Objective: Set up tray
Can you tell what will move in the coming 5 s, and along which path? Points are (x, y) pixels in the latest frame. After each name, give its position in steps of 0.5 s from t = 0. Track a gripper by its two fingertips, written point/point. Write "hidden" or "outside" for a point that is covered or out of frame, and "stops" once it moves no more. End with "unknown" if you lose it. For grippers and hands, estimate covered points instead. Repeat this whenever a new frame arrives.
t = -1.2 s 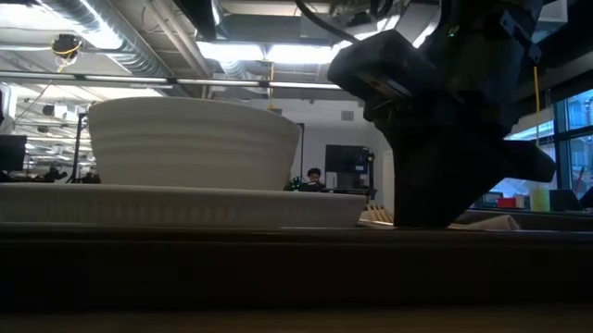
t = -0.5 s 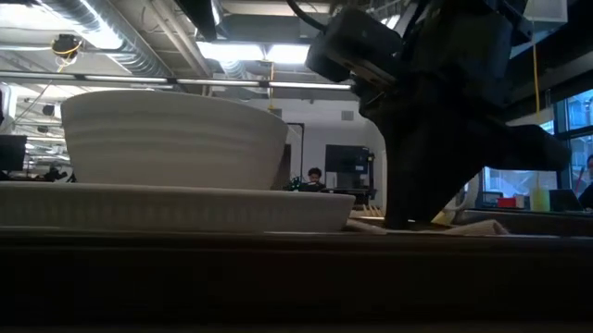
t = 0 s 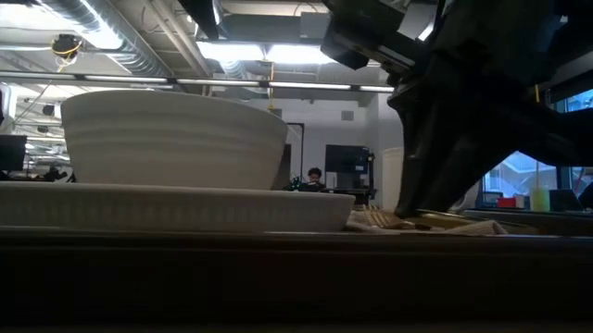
gold spoon: (437, 219) (435, 219) (429, 219) (422, 218) (414, 216) (412, 216) (418, 216) stops
robot's left gripper: (216, 42)/(216, 42) (216, 42)/(216, 42) (216, 42)/(217, 42) (216, 42)/(217, 42) (216, 42)/(217, 42) (216, 42)/(217, 42) (215, 43)/(215, 43) (218, 29)/(219, 28) (234, 16)/(235, 15) outside (202, 23)/(202, 20)
robot's right gripper: (410, 223)/(416, 225) (402, 220)/(407, 223) (396, 240)/(402, 243) (384, 246)/(395, 251) (372, 239)/(406, 255) (384, 221)/(418, 234) (453, 130)/(483, 136) outside outside outside outside

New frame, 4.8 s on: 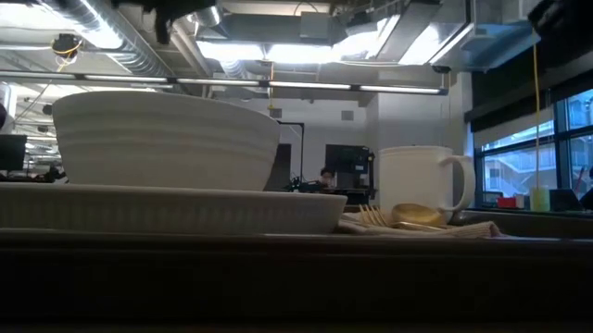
robot's left gripper: outside (189, 50)/(189, 46) (181, 81)/(181, 78) (169, 82)/(169, 80) (162, 81)/(163, 78) stops
robot's right gripper: outside outside outside/(502, 7) (498, 23)/(492, 34) (501, 25)/(491, 37) (492, 33)/(482, 44) (464, 66)/(460, 73) stops

